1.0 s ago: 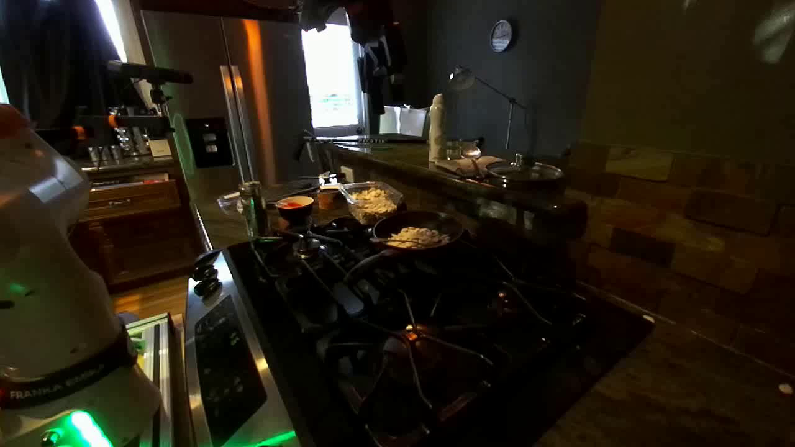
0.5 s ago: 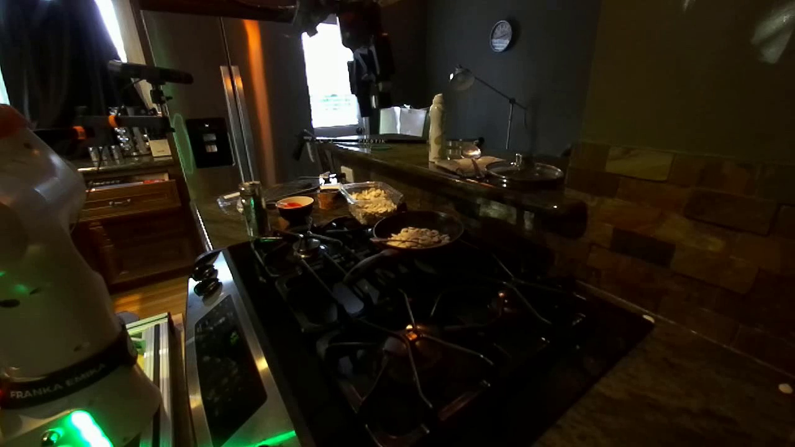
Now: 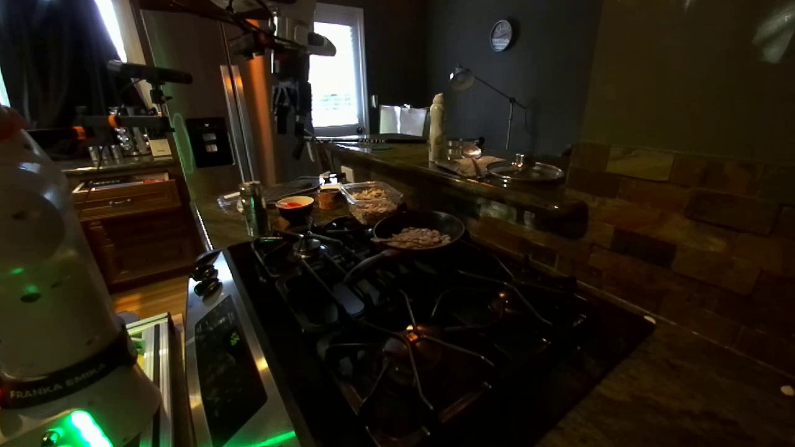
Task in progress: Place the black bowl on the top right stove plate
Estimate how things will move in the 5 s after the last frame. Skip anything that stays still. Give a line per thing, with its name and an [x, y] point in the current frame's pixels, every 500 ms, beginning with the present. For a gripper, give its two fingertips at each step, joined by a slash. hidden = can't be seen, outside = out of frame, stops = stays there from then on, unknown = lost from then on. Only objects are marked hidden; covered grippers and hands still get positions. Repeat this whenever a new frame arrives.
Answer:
black bowl with red contents: [296, 210] [296, 210] [296, 210] [296, 210] [296, 210] [296, 210] [295, 209] [294, 207] [294, 206] [301, 196] [315, 181]
gripper: [301, 134]/[285, 133] [299, 135]/[286, 131] [266, 158]/[264, 148] [268, 163]/[265, 152] [276, 182]/[272, 167] [282, 204]/[279, 189] [287, 211]/[285, 203] [293, 211]/[293, 206] [290, 212]/[290, 210] [298, 193]/[298, 192] [315, 169]/[316, 168]

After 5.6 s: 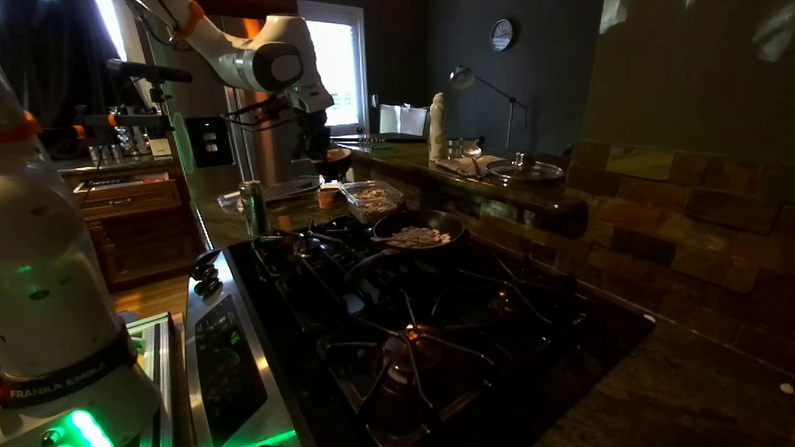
black bowl with red contents: [332, 163] [406, 161] [421, 170] [464, 219] [484, 237] [497, 246] [510, 254] [516, 259] [521, 263] [516, 261] [512, 261]
gripper: [327, 168]/[328, 167] [393, 166]/[395, 164] [406, 176]/[408, 174] [436, 224]/[439, 222] [447, 242]/[450, 241] [483, 243]/[487, 241] [478, 263]/[481, 261] [483, 264]/[486, 263] [487, 270]/[491, 268] [483, 266]/[486, 265] [473, 267]/[495, 258]

